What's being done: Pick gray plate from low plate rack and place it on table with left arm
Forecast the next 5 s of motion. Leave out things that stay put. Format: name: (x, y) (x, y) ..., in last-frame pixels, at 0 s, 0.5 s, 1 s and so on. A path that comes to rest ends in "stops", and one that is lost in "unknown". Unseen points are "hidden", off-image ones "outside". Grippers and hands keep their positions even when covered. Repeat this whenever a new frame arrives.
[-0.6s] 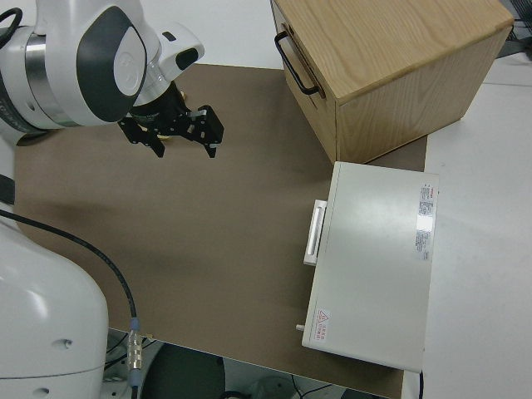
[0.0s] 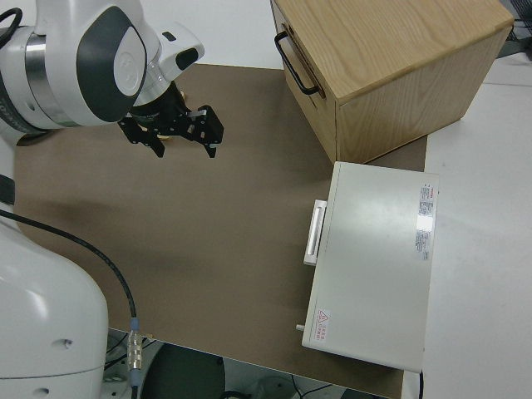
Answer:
gray plate: hidden hidden hidden hidden hidden hidden hidden hidden (21, 198) (28, 204) (32, 208)

